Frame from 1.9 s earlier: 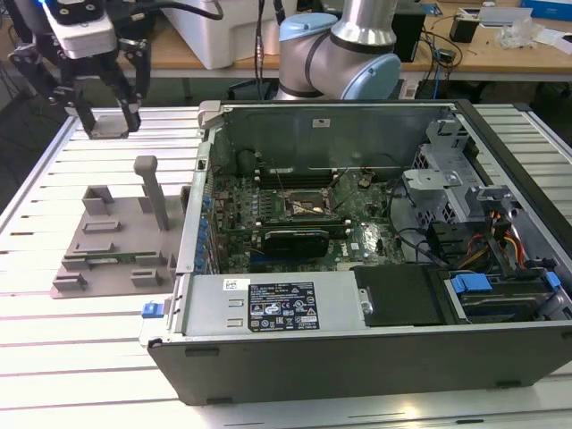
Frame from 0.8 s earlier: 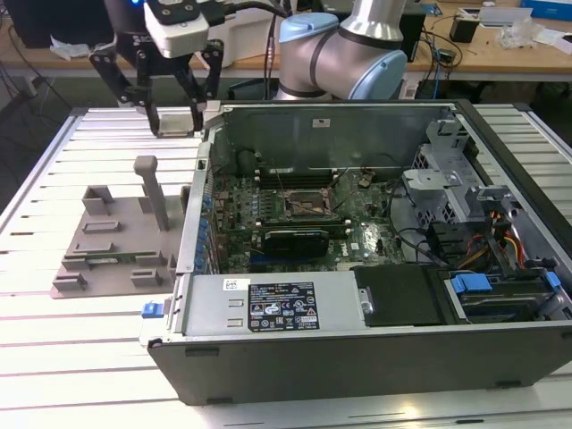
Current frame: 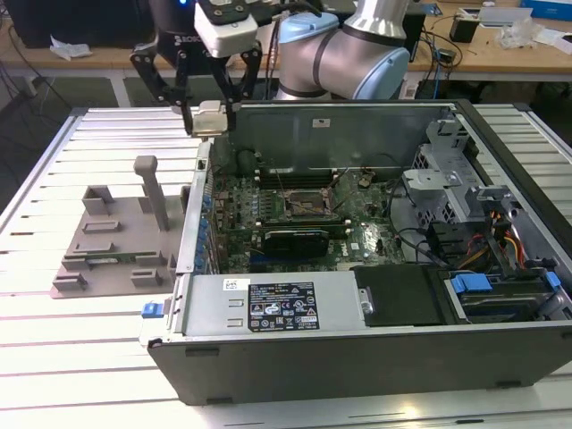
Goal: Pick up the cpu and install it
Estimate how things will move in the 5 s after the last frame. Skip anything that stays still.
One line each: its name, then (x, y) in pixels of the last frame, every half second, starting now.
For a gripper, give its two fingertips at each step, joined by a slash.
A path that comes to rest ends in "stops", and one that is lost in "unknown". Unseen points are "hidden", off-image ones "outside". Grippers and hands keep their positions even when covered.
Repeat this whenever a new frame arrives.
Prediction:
silver square CPU: (209, 124) (222, 124) (235, 124) (249, 124) (263, 124) (276, 125) (287, 127) (294, 130) (301, 133) (308, 136) (315, 139)
gripper: (234, 127)/(199, 129) (245, 127)/(210, 129) (258, 128)/(223, 129) (268, 128)/(233, 129) (281, 128)/(247, 129) (297, 128)/(263, 129) (304, 131)/(270, 132) (309, 137)/(277, 138) (317, 138)/(285, 139) (325, 140)/(294, 141) (330, 142)/(299, 143)

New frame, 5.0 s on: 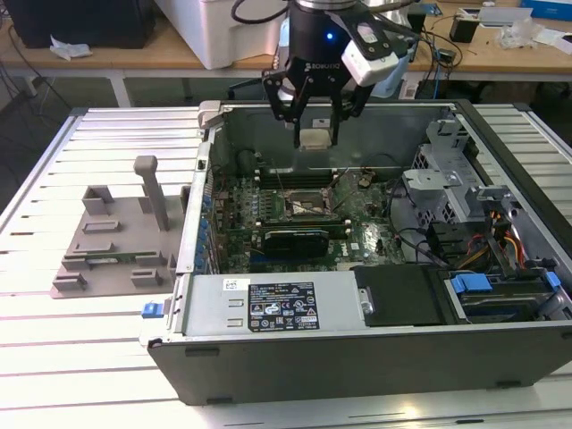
silver square CPU: (315, 139) (319, 142) (320, 145) (322, 147) (324, 150) (326, 152) (327, 154) (328, 156) (325, 161) (323, 164) (322, 165)
gripper: (330, 142)/(299, 143) (333, 144)/(303, 145) (335, 147)/(305, 148) (337, 150)/(307, 151) (338, 152)/(309, 153) (340, 154)/(310, 155) (341, 157)/(312, 159) (342, 159)/(313, 161) (339, 164)/(310, 165) (336, 167)/(308, 168) (335, 167)/(308, 169)

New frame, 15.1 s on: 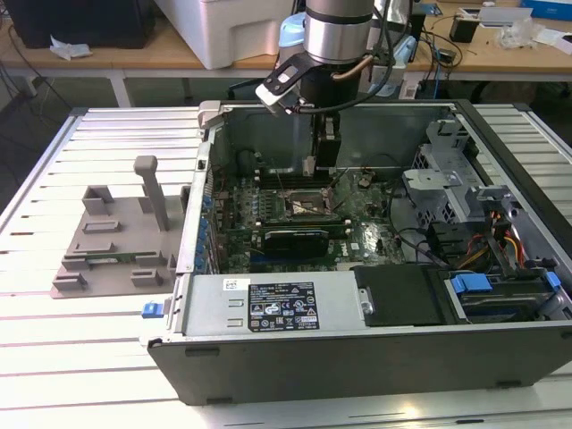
silver square CPU: (316, 167) (316, 167) (316, 168) (316, 169) (316, 170) (315, 172) (313, 175) (312, 178) (310, 184) (308, 190) (308, 194)
gripper: (320, 177)/(318, 159) (320, 177)/(318, 159) (321, 177)/(317, 159) (321, 177)/(317, 159) (320, 180)/(316, 162) (319, 182)/(315, 164) (316, 184)/(312, 166) (315, 189)/(311, 171) (314, 195)/(310, 177) (311, 201)/(307, 184) (310, 206)/(306, 189)

